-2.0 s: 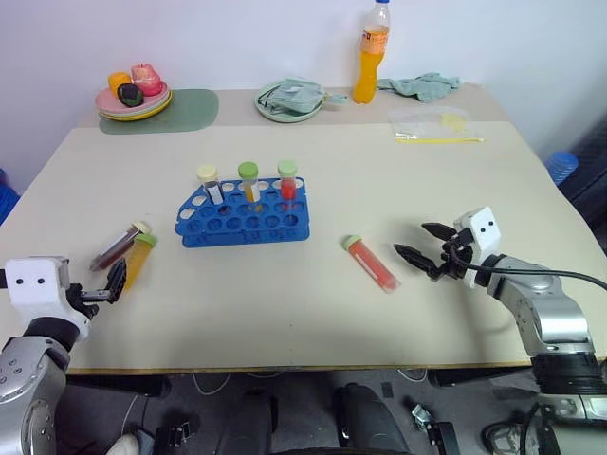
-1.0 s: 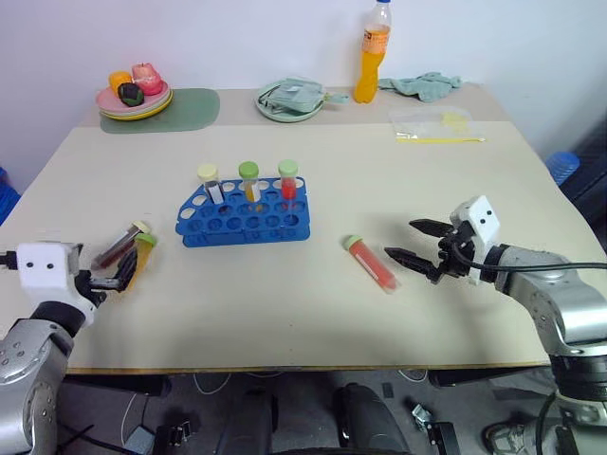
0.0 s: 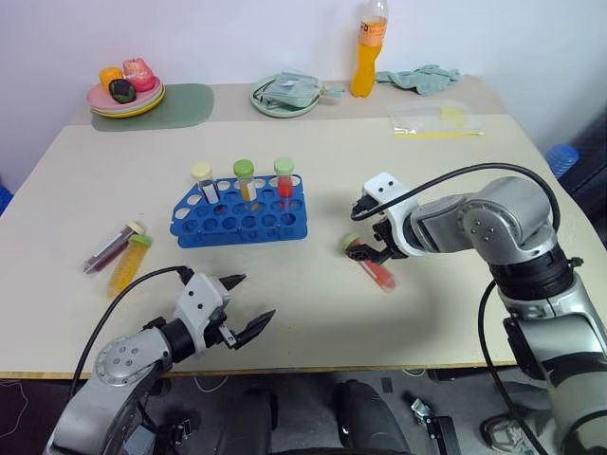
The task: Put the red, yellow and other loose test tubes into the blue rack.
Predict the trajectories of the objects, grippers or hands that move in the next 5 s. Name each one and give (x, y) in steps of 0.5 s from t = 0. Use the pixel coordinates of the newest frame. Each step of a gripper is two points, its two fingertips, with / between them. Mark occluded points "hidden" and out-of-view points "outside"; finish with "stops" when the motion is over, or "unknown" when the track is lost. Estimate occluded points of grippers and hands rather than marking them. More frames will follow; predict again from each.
red test tube with light green cap: (370, 263) (336, 241) (293, 214) (272, 198) (275, 198) (277, 210) (277, 210) (277, 210) (277, 210) (282, 209) (290, 208)
yellow test tube with green cap: (129, 264) (127, 266) (125, 267) (123, 268) (121, 269) (121, 269) (121, 269) (117, 271) (122, 268) (108, 234) (194, 187)
dark brown test tube with cream cap: (115, 247) (113, 248) (111, 250) (109, 251) (107, 252) (107, 252) (107, 252) (102, 253) (107, 249) (109, 248) (119, 244)
left gripper: (276, 309)/(247, 276) (259, 295)/(225, 268) (238, 273)/(199, 254) (231, 266)/(189, 249) (241, 270)/(200, 252) (223, 265)/(183, 248) (136, 251)/(98, 236) (136, 268)/(101, 248) (133, 271)/(111, 259) (120, 238)/(98, 234) (206, 191)/(185, 187)
right gripper: (346, 252)/(373, 237) (315, 234)/(340, 221) (276, 208)/(299, 197) (258, 193)/(278, 184) (261, 191)/(282, 179) (260, 199)/(287, 175) (287, 223)/(306, 176) (280, 267)/(294, 219) (278, 278)/(291, 229) (281, 277)/(295, 229) (294, 270)/(310, 229)

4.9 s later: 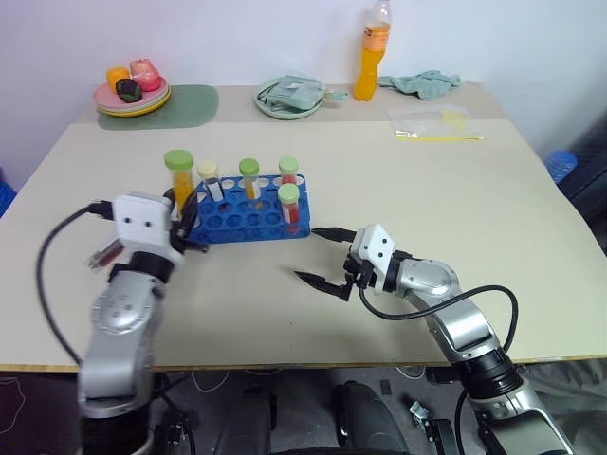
yellow test tube with green cap: (183, 187) (238, 190) (247, 194) (253, 201) (250, 204) (247, 208) stops
dark brown test tube with cream cap: (119, 244) (119, 244) (119, 244) (118, 244) (116, 244) (114, 244) (109, 210) (102, 153) (189, 182) (212, 195) (209, 194)
left gripper: (195, 191)/(174, 187) (248, 191)/(229, 188) (256, 197)/(238, 194) (251, 208)/(227, 202) (185, 227)/(157, 216) (120, 246)/(88, 230) (126, 212)/(96, 203) (117, 147)/(90, 147) (201, 179)/(177, 176) (222, 192)/(200, 189) (219, 191)/(197, 188)

